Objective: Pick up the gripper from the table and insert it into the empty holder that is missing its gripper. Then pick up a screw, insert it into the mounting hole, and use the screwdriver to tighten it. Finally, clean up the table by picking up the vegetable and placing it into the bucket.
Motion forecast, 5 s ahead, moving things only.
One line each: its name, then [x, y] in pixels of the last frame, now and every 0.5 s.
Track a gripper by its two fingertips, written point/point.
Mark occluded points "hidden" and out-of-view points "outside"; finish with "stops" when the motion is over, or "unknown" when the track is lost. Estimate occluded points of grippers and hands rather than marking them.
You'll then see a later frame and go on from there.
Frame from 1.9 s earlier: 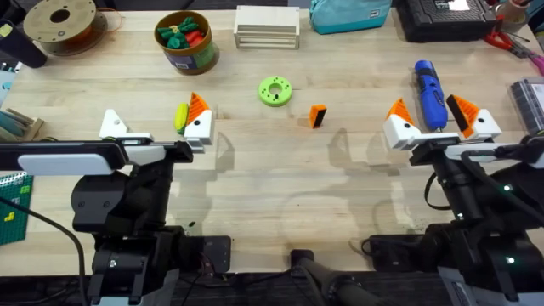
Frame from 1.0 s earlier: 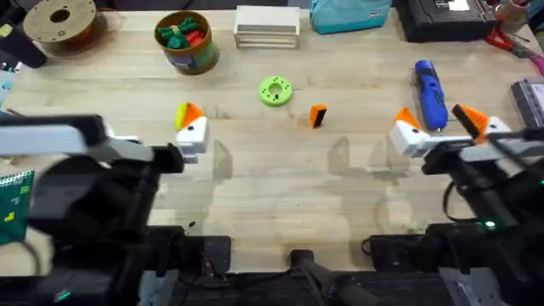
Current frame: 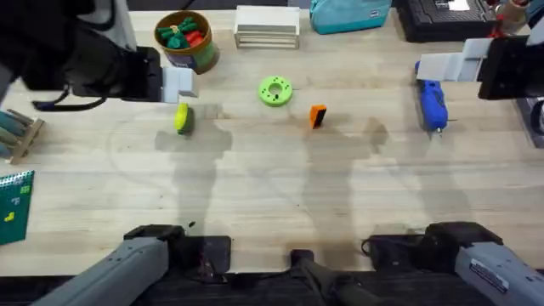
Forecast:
left gripper: [119, 85]/[192, 85] [140, 115]/[201, 117] [136, 98]/[201, 100] [131, 81]/[202, 82] [128, 78]/[202, 74] [127, 84]/[201, 74] [126, 89]/[201, 73] [142, 95]/[215, 88] [162, 101]/[233, 107] [181, 106]/[250, 125] [197, 109]/[263, 141]

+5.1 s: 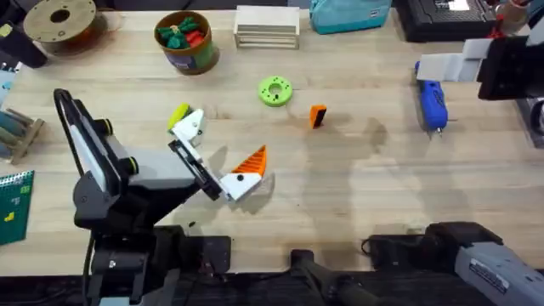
right gripper: [423, 70]/[493, 68] [423, 70]/[493, 68] [407, 75]/[475, 72] [379, 83]/[445, 78] [347, 93]/[407, 85] [309, 105]/[358, 92] [297, 115]/[340, 103] [298, 121]/[339, 110] [295, 124]/[335, 114] [295, 123]/[334, 114] [298, 120]/[332, 114]

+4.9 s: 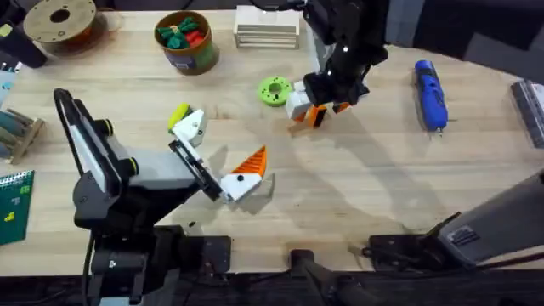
orange gripper finger with black pad: [317, 116] [316, 116] [317, 104] [328, 88] [321, 98] [270, 102] [256, 111] [244, 119] [234, 126] [230, 127] [229, 126]
right gripper: [295, 121]/[335, 112] [312, 118]/[321, 119] [314, 101]/[326, 106] [329, 85]/[342, 93] [325, 97]/[333, 107] [278, 100]/[287, 111] [263, 109]/[272, 119] [253, 116]/[262, 126] [244, 122]/[253, 132] [240, 123]/[250, 133] [239, 122]/[248, 132]

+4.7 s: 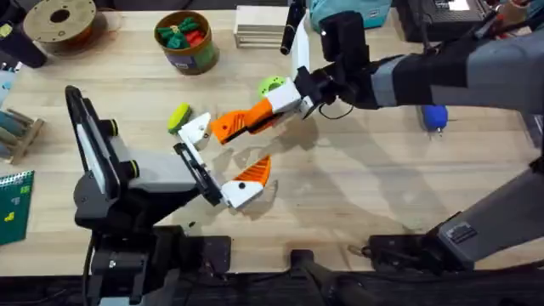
orange gripper finger with black pad: [230, 126] [228, 127] [226, 128] [225, 129] [225, 129] [221, 127] [214, 131] [212, 129] [210, 128] [209, 128] [214, 130]
left gripper: [209, 113]/[270, 154] [209, 113]/[270, 154] [209, 113]/[270, 154] [209, 113]/[270, 154] [209, 113]/[270, 154] [208, 112]/[269, 153] [209, 113]/[270, 153] [206, 112]/[268, 150] [205, 111]/[267, 149] [210, 112]/[266, 149] [239, 118]/[270, 153]
right gripper: [240, 122]/[249, 132] [238, 123]/[247, 133] [237, 124]/[246, 134] [235, 125]/[245, 135] [235, 125]/[244, 134] [228, 122]/[238, 133] [220, 126]/[230, 136] [217, 123]/[227, 134] [214, 121]/[224, 132] [212, 121]/[222, 132] [214, 116]/[224, 131]

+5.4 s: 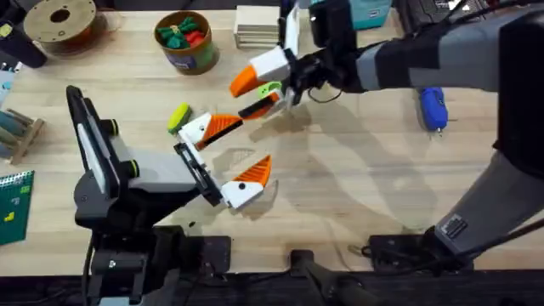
right gripper: [232, 94]/[240, 116] [265, 76]/[275, 92] [282, 74]/[304, 74] [287, 86]/[311, 77] [278, 93]/[302, 83] [267, 98]/[290, 88] [263, 100]/[283, 92] [263, 104]/[281, 95] [265, 104]/[280, 97] stops

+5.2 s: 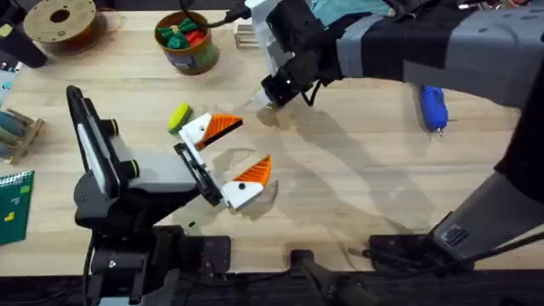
right gripper: [269, 103]/[278, 98] [268, 103]/[277, 98] [267, 102]/[277, 97] [267, 102]/[276, 97] [270, 102]/[276, 99] [271, 101]/[275, 99] [270, 96]/[275, 95] [268, 74]/[272, 72] [251, 56]/[256, 54] [209, 86]/[215, 84] [180, 110]/[186, 109]

